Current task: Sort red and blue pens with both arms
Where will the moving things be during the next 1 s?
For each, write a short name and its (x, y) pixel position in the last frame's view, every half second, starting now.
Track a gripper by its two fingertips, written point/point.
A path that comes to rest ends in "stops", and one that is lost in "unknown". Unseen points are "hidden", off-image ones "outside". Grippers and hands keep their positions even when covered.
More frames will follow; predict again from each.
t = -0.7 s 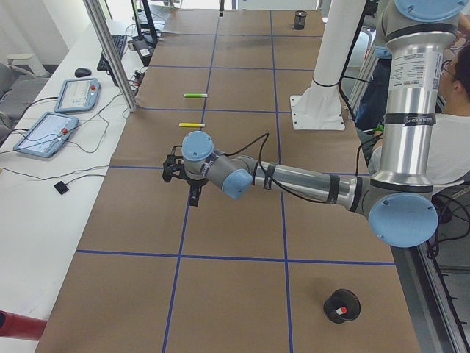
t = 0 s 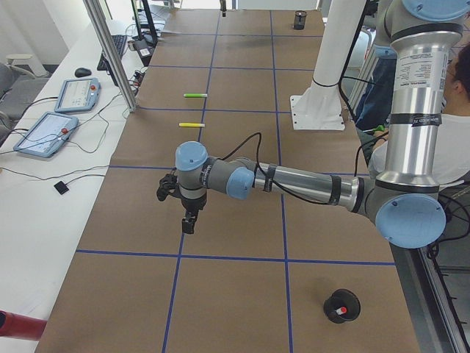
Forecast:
robot's left gripper: (191, 232)/(200, 211) (203, 245)/(211, 222) (204, 244)/(212, 222)

